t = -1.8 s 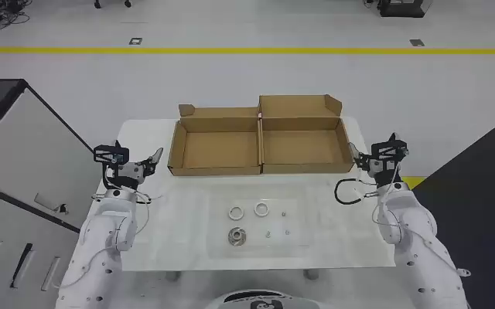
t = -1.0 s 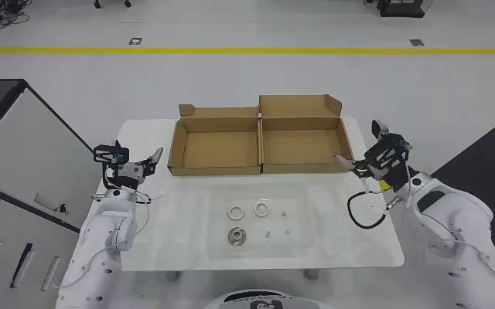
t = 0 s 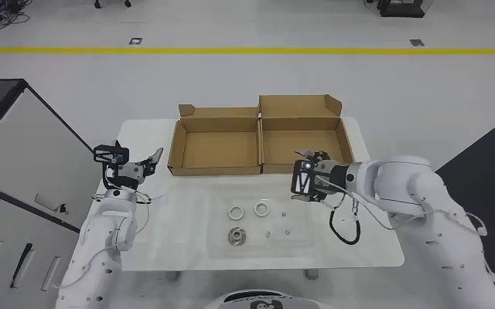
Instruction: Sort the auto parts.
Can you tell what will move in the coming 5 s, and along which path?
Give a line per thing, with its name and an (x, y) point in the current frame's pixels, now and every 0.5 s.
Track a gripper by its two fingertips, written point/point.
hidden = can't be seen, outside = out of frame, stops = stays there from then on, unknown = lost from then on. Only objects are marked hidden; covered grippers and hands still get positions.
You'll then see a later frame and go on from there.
robot's right gripper: (293, 201)/(302, 148) (291, 221)/(292, 169) (292, 219)/(293, 167) (291, 226)/(290, 174) (296, 239)/(291, 189) (295, 239)/(288, 202) (291, 236)/(287, 213) (292, 241)/(289, 218) (291, 241)/(289, 220) (289, 239)/(287, 220) (288, 236)/(287, 220)

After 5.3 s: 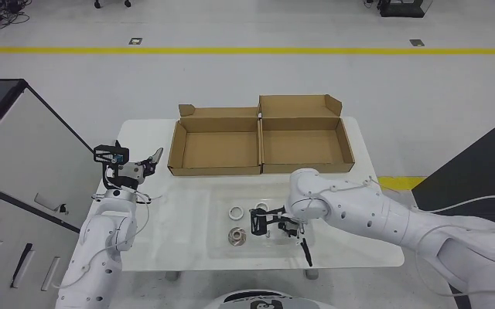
small silver bolt: hidden hidden (288, 188) (297, 188) (313, 189) (329, 190) (375, 188) (429, 187) (454, 181) (435, 169) (421, 154)
robot's right gripper: (288, 231)/(287, 225) (285, 223)/(285, 223) (290, 201)/(290, 200) (291, 202)/(291, 201) (284, 172)/(284, 172) (309, 177)/(308, 177) (361, 200)/(360, 200) (402, 206)/(400, 205) (428, 181)/(426, 182) (342, 189)/(340, 189) (415, 152)/(413, 152)

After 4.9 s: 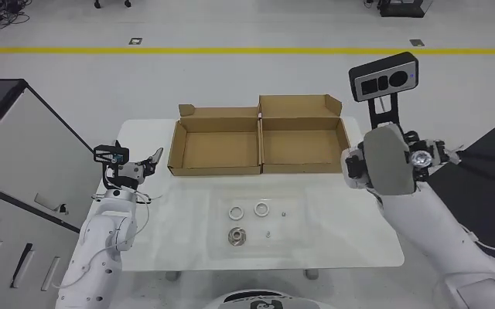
small silver bolt: (421, 159) (386, 154) (350, 164) (384, 157) (375, 152) (337, 131) (330, 112) (323, 109) hidden hidden hidden
robot's right gripper: (405, 161)/(403, 161) (366, 158)/(364, 159) (342, 167)/(341, 167) (371, 158)/(369, 158) (371, 158)/(369, 158) (325, 133)/(324, 133) (334, 113)/(334, 113) (322, 107)/(322, 107) (324, 123)/(325, 123) (328, 143)/(328, 143) (330, 153)/(330, 153)

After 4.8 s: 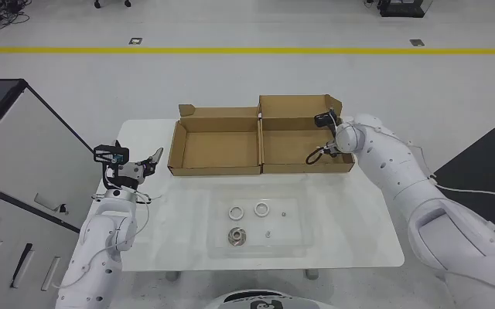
robot's right gripper: (330, 152)/(330, 152) (328, 153)/(331, 152) (307, 141)/(339, 133) (307, 138)/(342, 121) (302, 186)/(326, 148) (285, 221)/(298, 174) (285, 225)/(296, 177) (279, 235)/(283, 185) (273, 238)/(274, 196) (272, 238)/(273, 210) (271, 241)/(271, 220)

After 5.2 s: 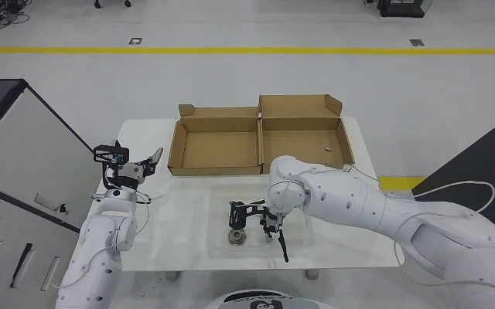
small silver bolt: (268, 234) (268, 234) (269, 226) (271, 207) (274, 199) (285, 185) (302, 163) (330, 162) (370, 146) (388, 127) (388, 121)
robot's right gripper: (270, 241)/(270, 221) (269, 240)/(270, 223) (268, 225)/(268, 225) (274, 202)/(274, 201) (278, 191)/(278, 191) (278, 195)/(278, 195) (297, 162)/(296, 162) (325, 163)/(324, 163) (359, 151)/(358, 151) (377, 135)/(375, 136) (364, 129)/(363, 129)

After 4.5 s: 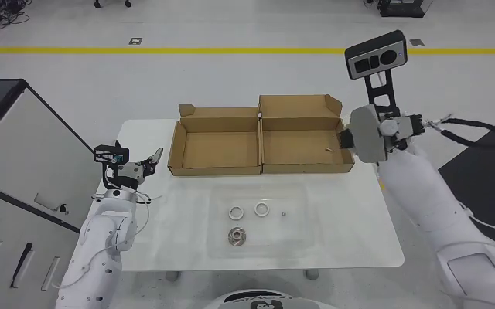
small silver bolt: (388, 127) (388, 121) (387, 114) (367, 114) (367, 116) (360, 113) (348, 106) (327, 105) (315, 119) (309, 130) (309, 144)
robot's right gripper: (377, 135)/(375, 136) (364, 129)/(363, 129) (348, 133)/(346, 133) (356, 124)/(355, 124) (342, 129)/(341, 130) (358, 126)/(357, 126) (341, 115)/(340, 115) (326, 110)/(325, 110) (319, 120)/(319, 120) (314, 131)/(315, 131) (312, 145)/(312, 144)

